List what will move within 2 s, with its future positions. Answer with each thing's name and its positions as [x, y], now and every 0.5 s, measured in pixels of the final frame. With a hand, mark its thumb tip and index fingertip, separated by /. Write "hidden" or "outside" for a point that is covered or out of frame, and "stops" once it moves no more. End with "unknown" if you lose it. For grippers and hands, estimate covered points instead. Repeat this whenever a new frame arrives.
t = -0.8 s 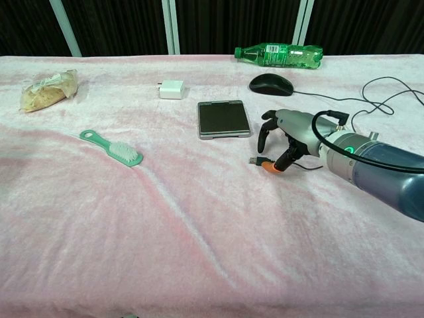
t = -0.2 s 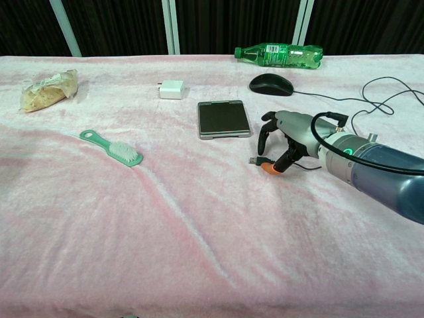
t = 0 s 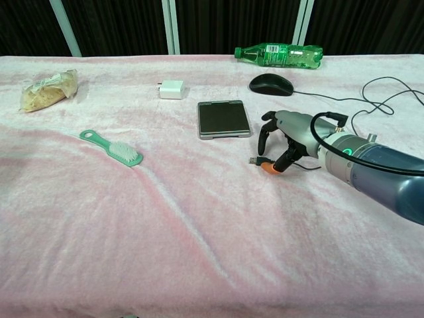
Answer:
black USB plug of mouse cable: [262, 161] [262, 161] [261, 160] [259, 137] [262, 86]
five-fingered robot hand: [262, 165]/[260, 153] [262, 167]/[261, 158] [262, 165]/[261, 157] [258, 142]/[257, 133] [263, 95]/[260, 82]

